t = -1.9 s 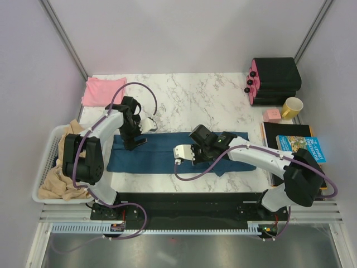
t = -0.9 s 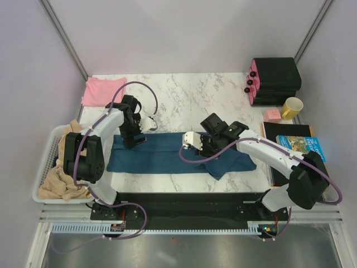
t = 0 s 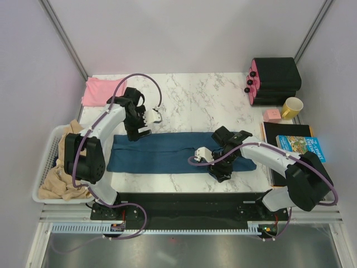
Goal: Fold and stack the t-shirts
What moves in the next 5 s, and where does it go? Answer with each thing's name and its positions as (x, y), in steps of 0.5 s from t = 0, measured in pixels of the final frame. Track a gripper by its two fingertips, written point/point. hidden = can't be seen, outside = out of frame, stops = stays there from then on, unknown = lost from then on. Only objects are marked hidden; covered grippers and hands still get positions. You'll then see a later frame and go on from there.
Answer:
robot's left gripper: (133, 124)/(137, 140) (133, 123)/(137, 139) (133, 122)/(137, 138) (133, 121)/(137, 137) (134, 121)/(137, 137) (139, 121)/(144, 137) (131, 119)/(139, 133) stops
robot's right gripper: (218, 182)/(218, 174) (216, 177)/(216, 173) (217, 174)/(217, 174) (226, 177)/(226, 177) (229, 182)/(225, 174) (202, 169)/(202, 160) (193, 171)/(192, 163) (193, 167)/(193, 162) (196, 167)/(195, 162) stops

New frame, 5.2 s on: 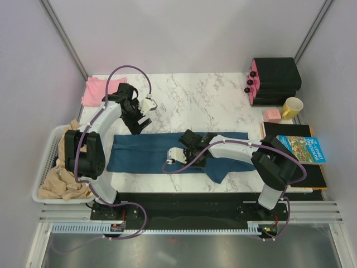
blue t-shirt: (182, 154) (182, 154) (181, 154) (181, 155) (181, 156) (182, 154) (178, 144) (178, 126) stops
robot's left gripper: (131, 119)/(139, 133) (132, 119)/(140, 133) (132, 119)/(140, 133) (132, 119)/(140, 133) (132, 116)/(140, 129) (128, 110)/(137, 124) (124, 106)/(134, 121) (124, 110)/(134, 125) (130, 118)/(138, 131) (130, 134)/(135, 147) (132, 143)/(137, 156)
robot's right gripper: (196, 166)/(196, 166) (196, 166)/(196, 166) (191, 163)/(191, 163) (187, 171)/(186, 163) (208, 142)/(208, 140) (223, 156)/(223, 156) (222, 131)/(222, 131) (213, 95)/(213, 94) (221, 74)/(225, 71) (226, 77)/(230, 74) (225, 77)/(229, 74)

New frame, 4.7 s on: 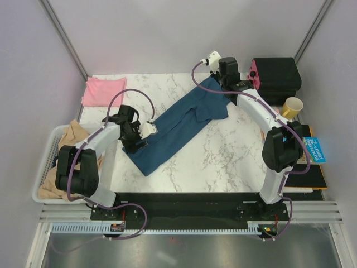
blue t-shirt: (180, 123) (180, 123) (180, 123) (180, 123) (180, 123) (180, 124) (180, 125) (181, 125) (182, 127) (184, 130) (193, 139)
robot's left gripper: (130, 139)/(135, 152) (135, 146)/(140, 160) (130, 127)/(139, 144) (113, 112)/(128, 126) (108, 100)/(124, 114) (108, 95)/(124, 109) (109, 85)/(125, 100) (111, 87)/(126, 101) (108, 93)/(124, 106) (108, 91)/(124, 104) (112, 87)/(128, 101)
robot's right gripper: (226, 78)/(230, 75) (222, 80)/(226, 76) (214, 122)/(215, 118) (192, 155)/(191, 151) (178, 158)/(177, 156) (172, 153)/(172, 153) (197, 170)/(197, 170) (192, 166)/(189, 159) (176, 154)/(174, 150) (181, 159)/(181, 159) (206, 169)/(205, 168)

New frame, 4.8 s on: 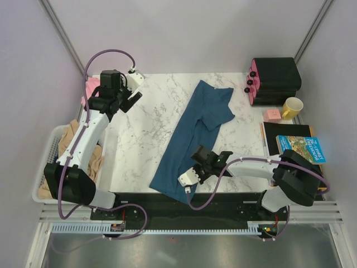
blue t-shirt: (193, 139) (194, 140) (195, 141) (195, 141) (195, 141) (195, 141) (193, 138) (185, 129) (182, 126) stops
robot's left gripper: (111, 87)/(127, 101) (133, 94)/(146, 109) (168, 89)/(177, 97) (182, 103)/(190, 108) (186, 102)/(194, 106) (192, 105)/(193, 105) (190, 104)/(190, 104) (170, 97)/(170, 97) (166, 93)/(177, 92) (141, 72)/(155, 73) (100, 74)/(121, 81)
robot's right gripper: (201, 169)/(201, 169) (211, 170)/(207, 158) (218, 134)/(222, 122) (218, 122)/(222, 111) (214, 113)/(217, 104) (212, 111)/(215, 103) (210, 110)/(213, 103) (207, 111)/(209, 104) (200, 121)/(207, 102) (187, 141)/(191, 125) (191, 181)/(185, 164)

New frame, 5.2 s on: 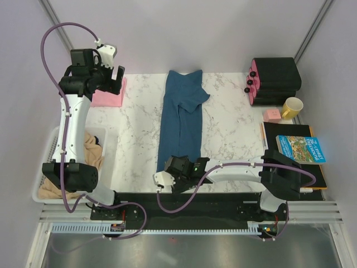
blue t-shirt: (182, 126) (182, 126) (182, 126) (182, 126) (183, 125) (184, 123) (184, 115) (185, 111) stops
robot's left gripper: (101, 79)/(121, 86) (100, 78)/(120, 85) (99, 73)/(119, 80) (96, 66)/(116, 74) (94, 64)/(114, 72) (93, 67)/(113, 76) (95, 70)/(114, 78) (94, 74)/(114, 81) (94, 74)/(113, 81) (93, 77)/(112, 84) (99, 83)/(117, 90)
robot's right gripper: (185, 181)/(180, 163) (177, 182)/(174, 164) (176, 182)/(175, 166) (175, 180)/(175, 176) (180, 182)/(180, 182) (180, 159)/(180, 159) (183, 133)/(183, 133) (181, 121)/(181, 121) (178, 115)/(178, 115) (180, 103)/(179, 87) (186, 121)/(185, 103)

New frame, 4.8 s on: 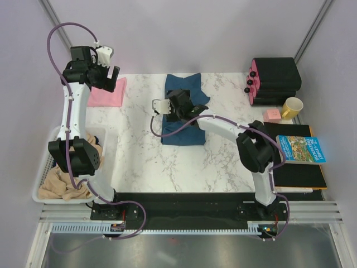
robot's left gripper: (96, 79)/(115, 86) (99, 85)/(117, 92) (99, 89)/(117, 95) (98, 88)/(116, 95) (100, 87)/(118, 94) (135, 103)/(143, 114) (175, 117)/(175, 117) (178, 121)/(178, 121) (173, 124)/(173, 124) (174, 117)/(175, 118) (138, 82)/(149, 91)
robot's right gripper: (182, 109)/(182, 92) (186, 137)/(183, 120) (182, 130)/(178, 114) (174, 109)/(172, 96) (176, 95)/(180, 81) (214, 103)/(215, 100) (232, 109)/(232, 109) (232, 110)/(232, 110) (231, 108)/(231, 108) (222, 113)/(226, 106) (198, 136)/(202, 119)

